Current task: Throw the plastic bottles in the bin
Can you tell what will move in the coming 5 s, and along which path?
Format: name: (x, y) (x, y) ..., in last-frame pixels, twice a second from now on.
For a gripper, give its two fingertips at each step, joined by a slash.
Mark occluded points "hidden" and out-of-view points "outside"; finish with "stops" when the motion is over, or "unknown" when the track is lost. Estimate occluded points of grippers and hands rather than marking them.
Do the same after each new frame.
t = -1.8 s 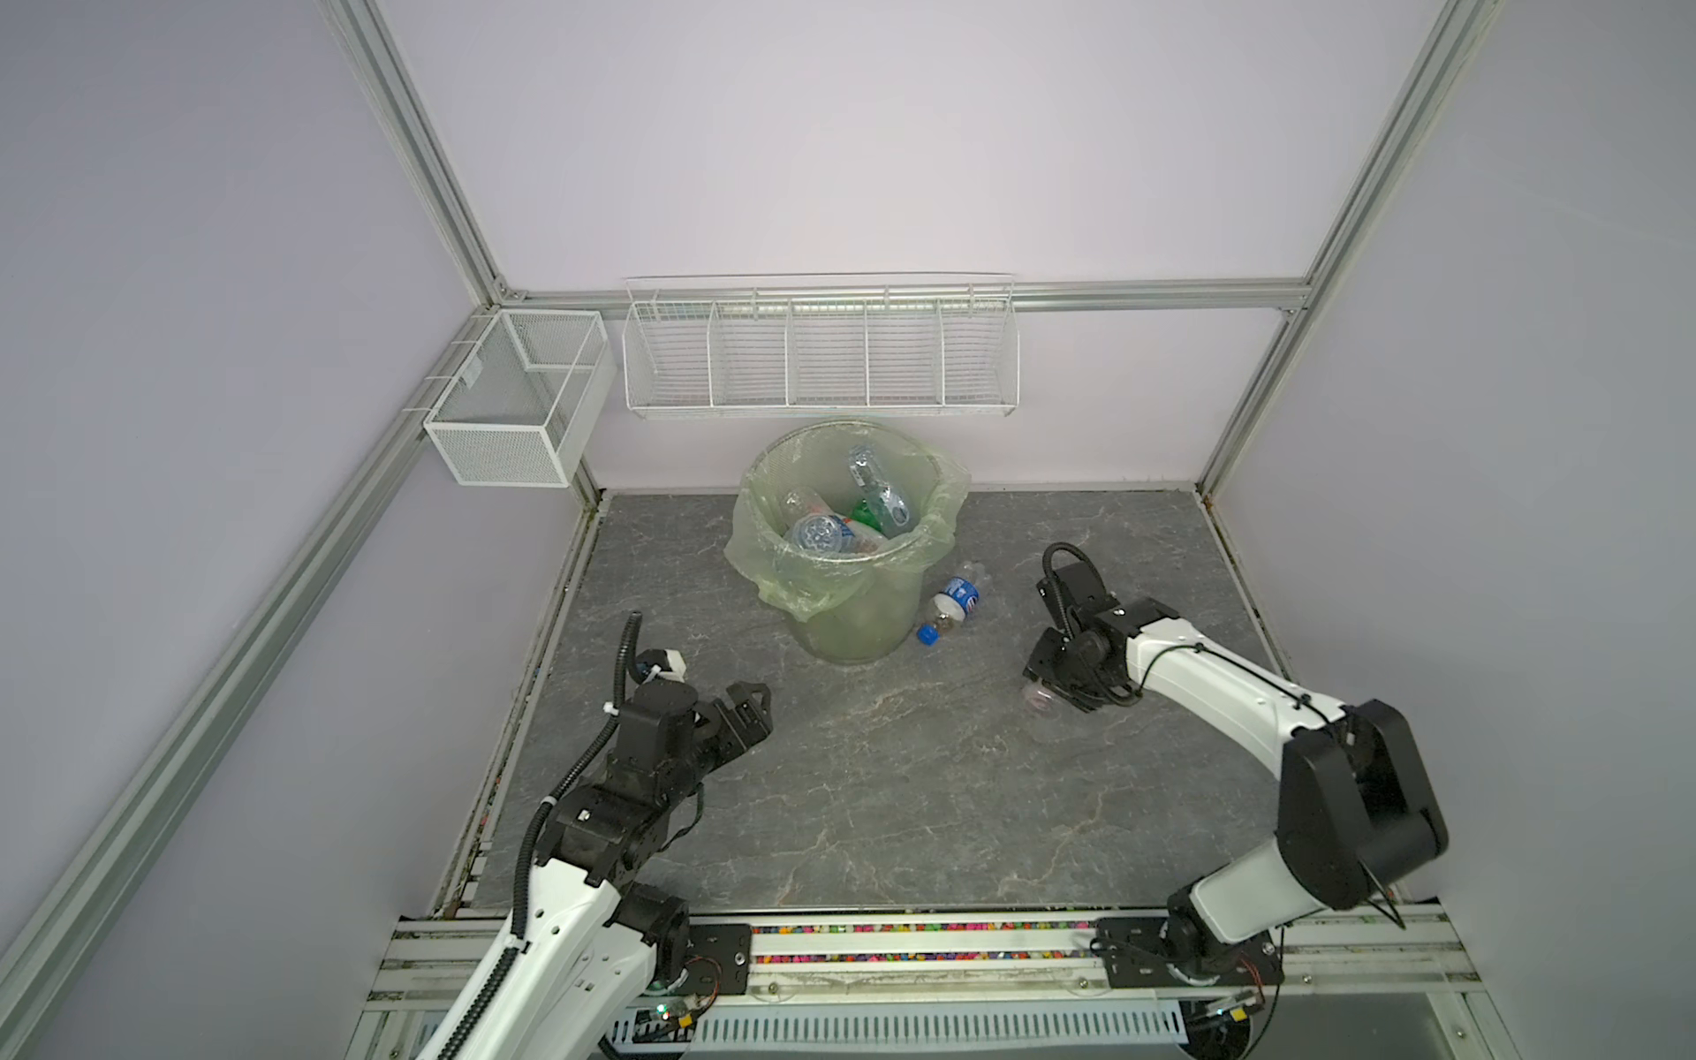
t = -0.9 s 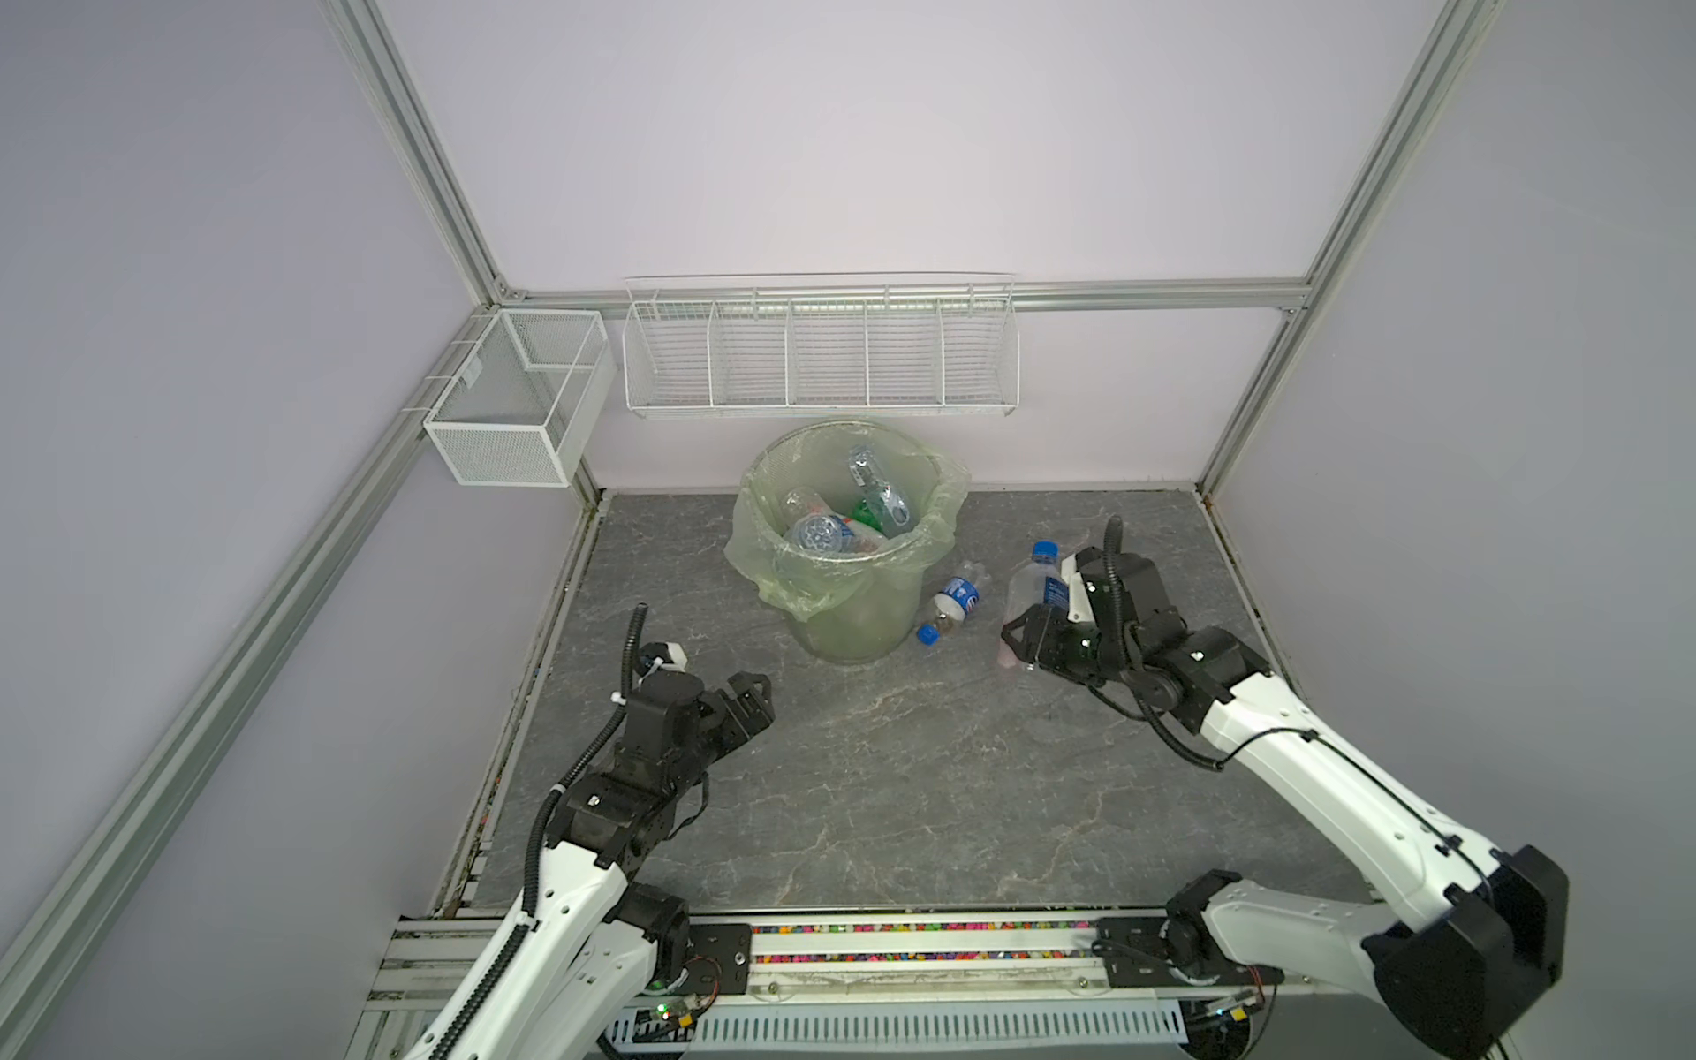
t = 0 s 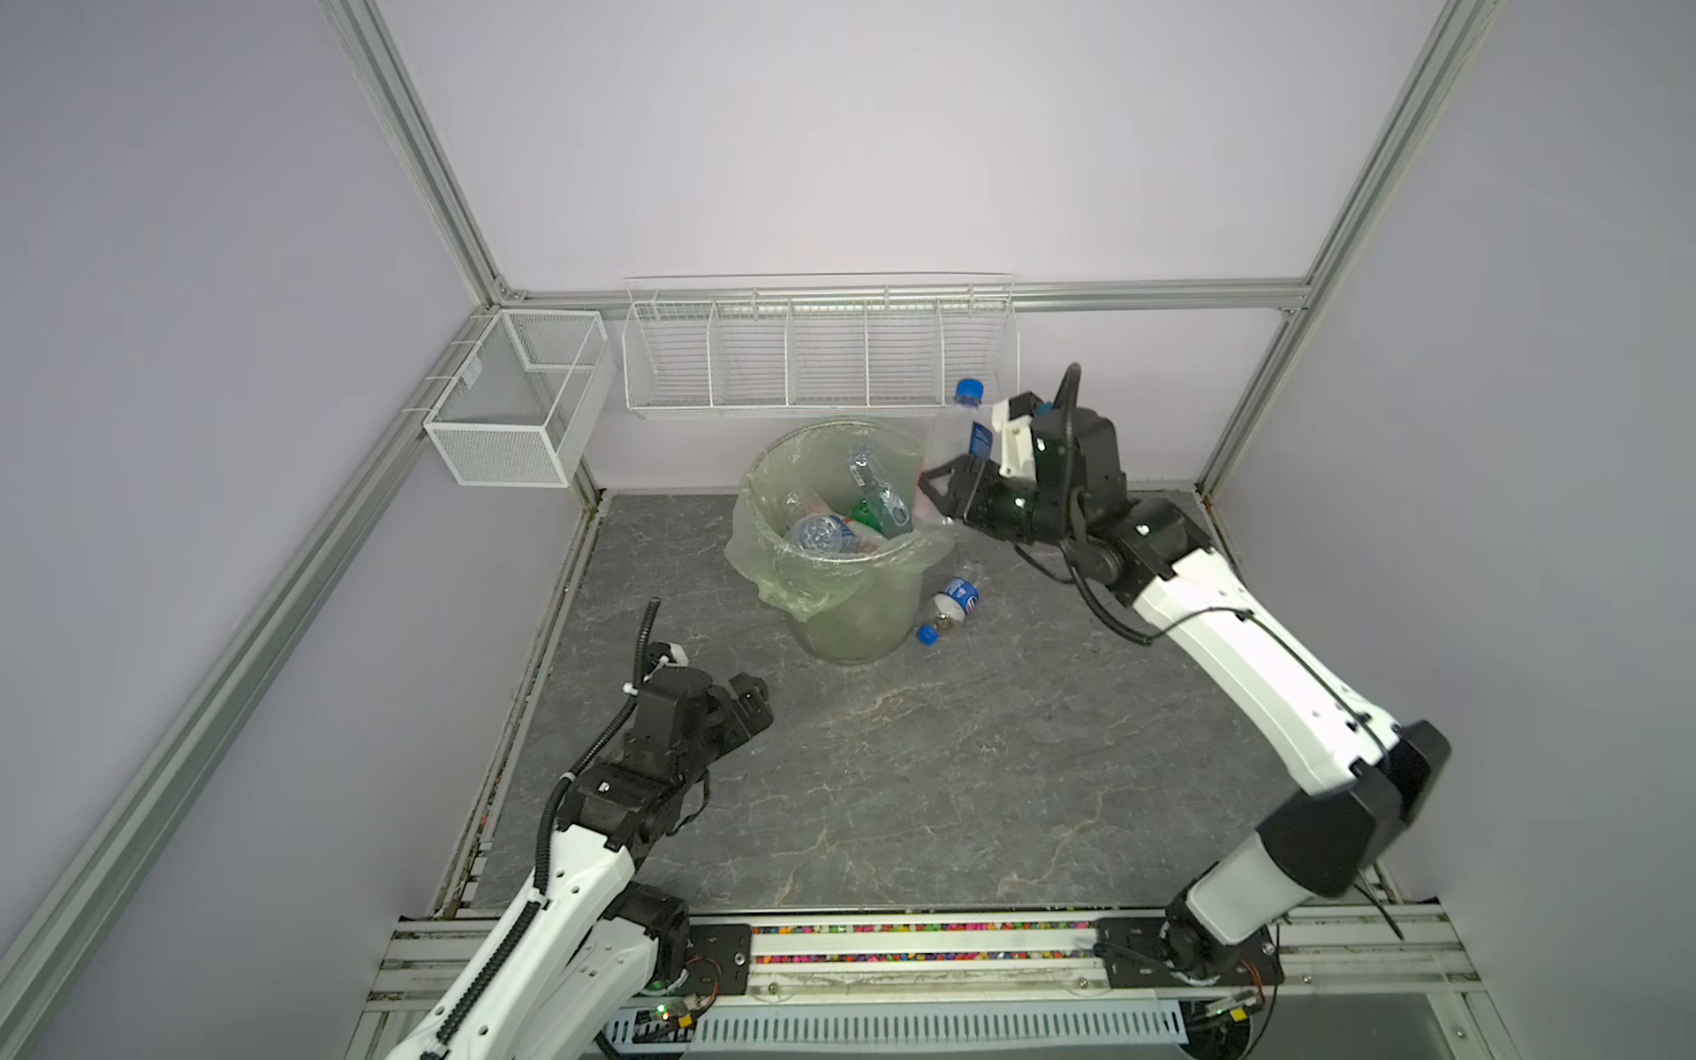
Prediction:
clear bottle with blue cap: (951, 453) (892, 488) (874, 502) stops
robot's left gripper: (703, 721)/(762, 685) (700, 726)/(759, 690) (704, 723)/(763, 687) (723, 718)/(778, 686) (743, 733)/(800, 705) (733, 732)/(793, 703) (721, 727)/(783, 700) (709, 723)/(773, 697) stops
robot's right gripper: (922, 482)/(951, 496) (883, 501)/(935, 520) (995, 564)/(1049, 580) (1009, 644)/(1064, 659) (1005, 664)/(1058, 683) (995, 653)/(1047, 679) (974, 616)/(1024, 644) (961, 607)/(1008, 636) (950, 571)/(994, 602) (940, 573)/(987, 609) (943, 588)/(978, 616)

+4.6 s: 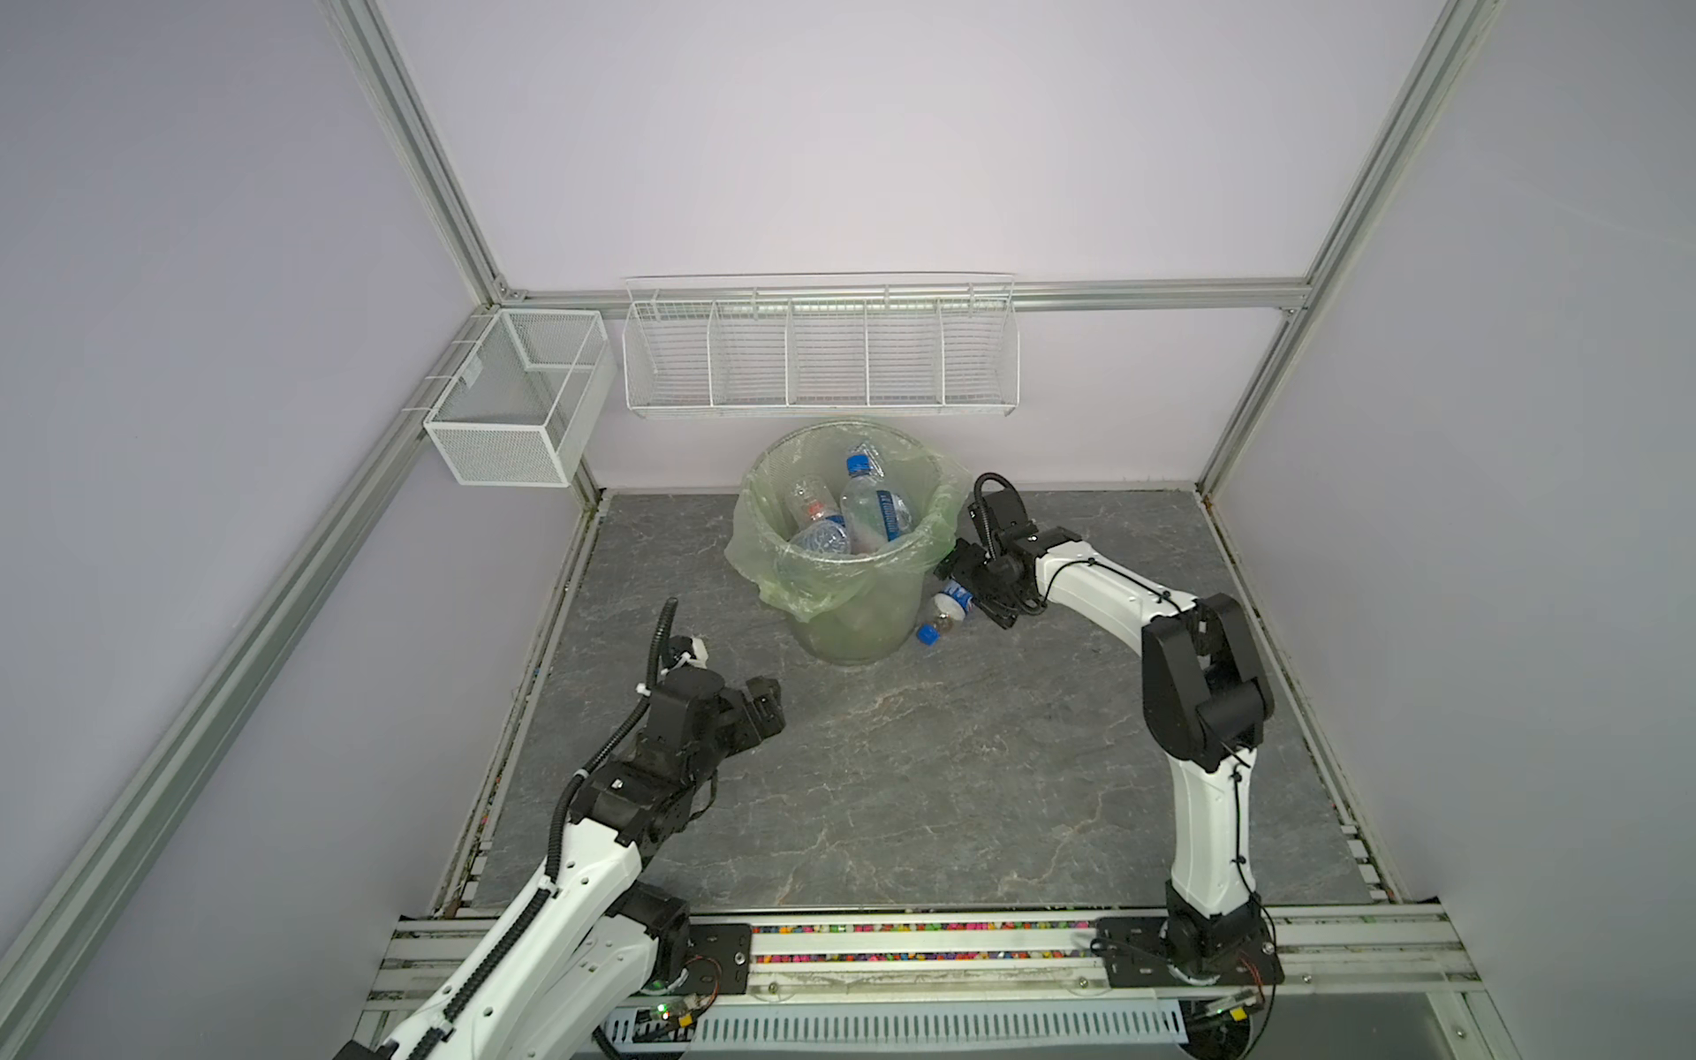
blue-labelled plastic bottle: (954, 602) (959, 607) (965, 609) (1000, 623) (1026, 621) (1033, 624) (935, 527) (833, 498) (808, 522) stops
robot's left gripper: (713, 713)/(775, 686) (710, 711)/(773, 685) (709, 715)/(772, 689) (709, 719)/(771, 690) (712, 721)/(772, 689) (719, 708)/(778, 675) (716, 708)/(775, 676) (701, 706)/(762, 673) (698, 707)/(761, 675) (679, 701)/(745, 668) (637, 712)/(708, 677)
robot's right gripper: (941, 574)/(986, 609) (944, 591)/(976, 616) (950, 599)/(970, 616) (982, 610)/(1005, 629) (1013, 600)/(1037, 618) (1030, 610)/(1053, 625) (940, 513)/(967, 526) (829, 440)/(875, 464) (962, 463)/(1009, 484) (1017, 554)/(1072, 571) (1066, 596)/(1128, 607)

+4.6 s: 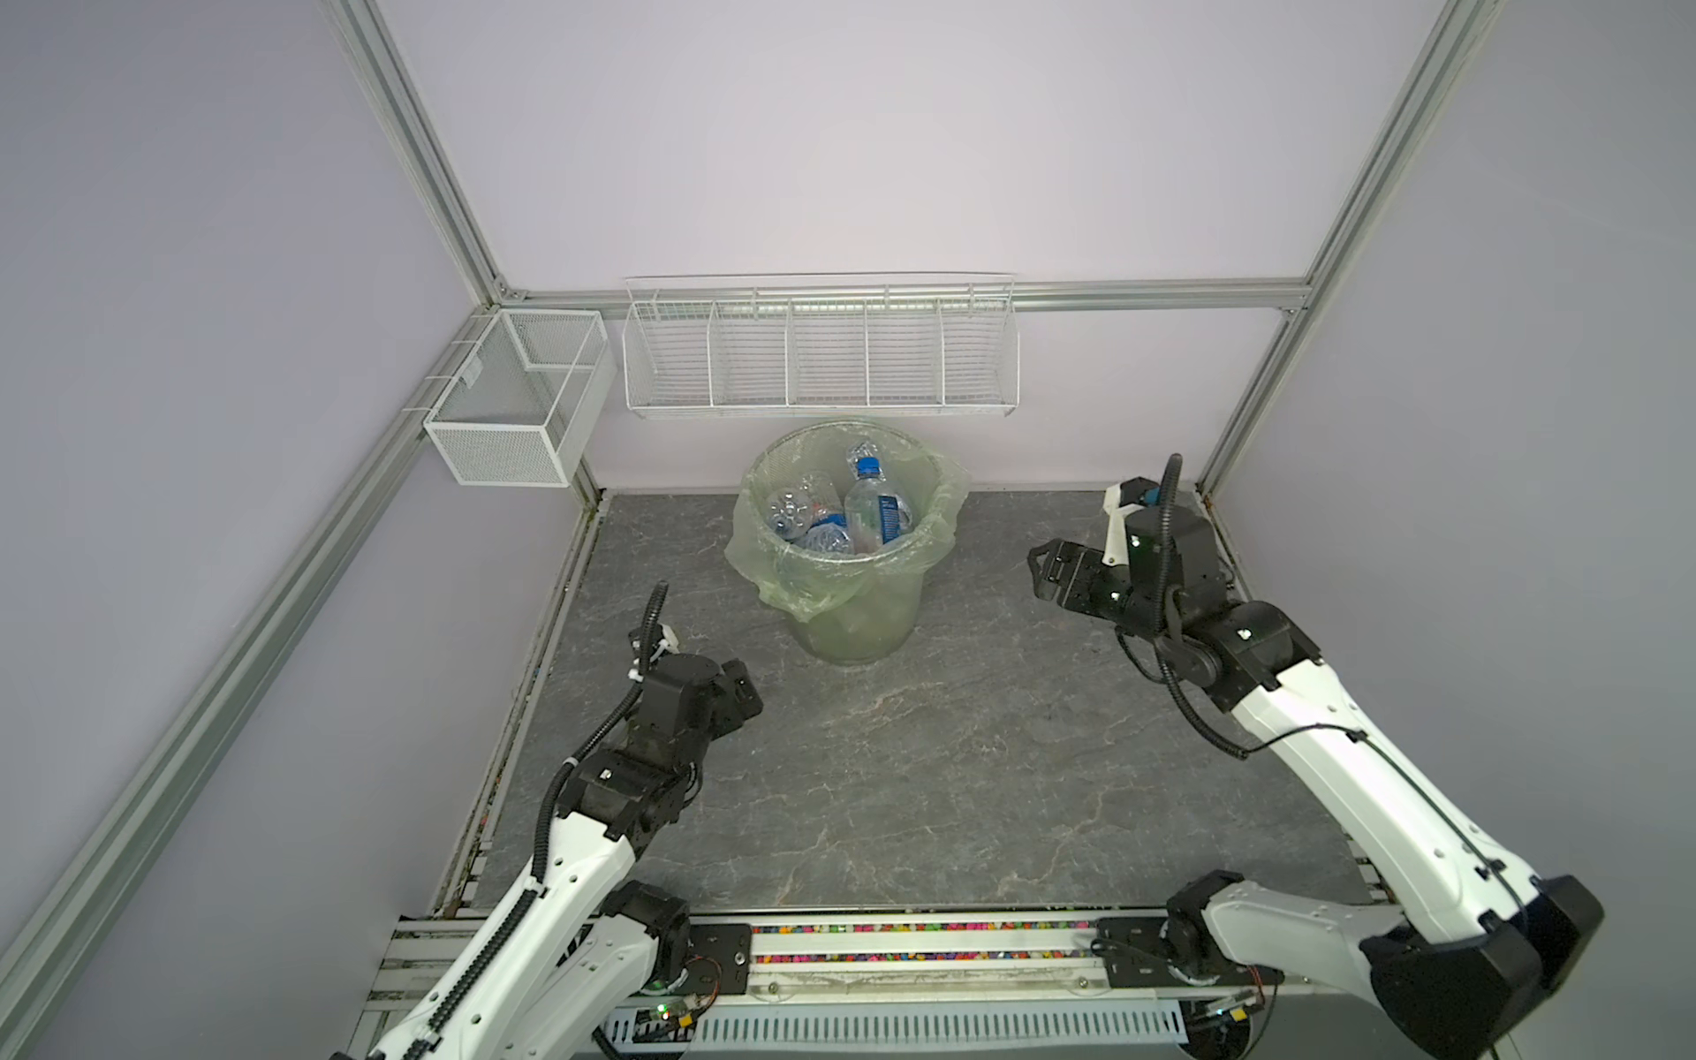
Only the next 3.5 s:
robot's left gripper: (674, 701)/(742, 669) (627, 719)/(697, 682) (613, 680)/(685, 644) (591, 686)/(656, 645) (608, 653)/(676, 623) (623, 644)/(691, 623) stops
robot's right gripper: (1030, 555)/(1087, 570) (1080, 601)/(1141, 615) (1099, 607)/(1153, 627) (1125, 620)/(1182, 643) (1145, 625)/(1203, 651) (1170, 624)/(1229, 650) (1144, 632)/(1203, 648) (1108, 630)/(1165, 633)

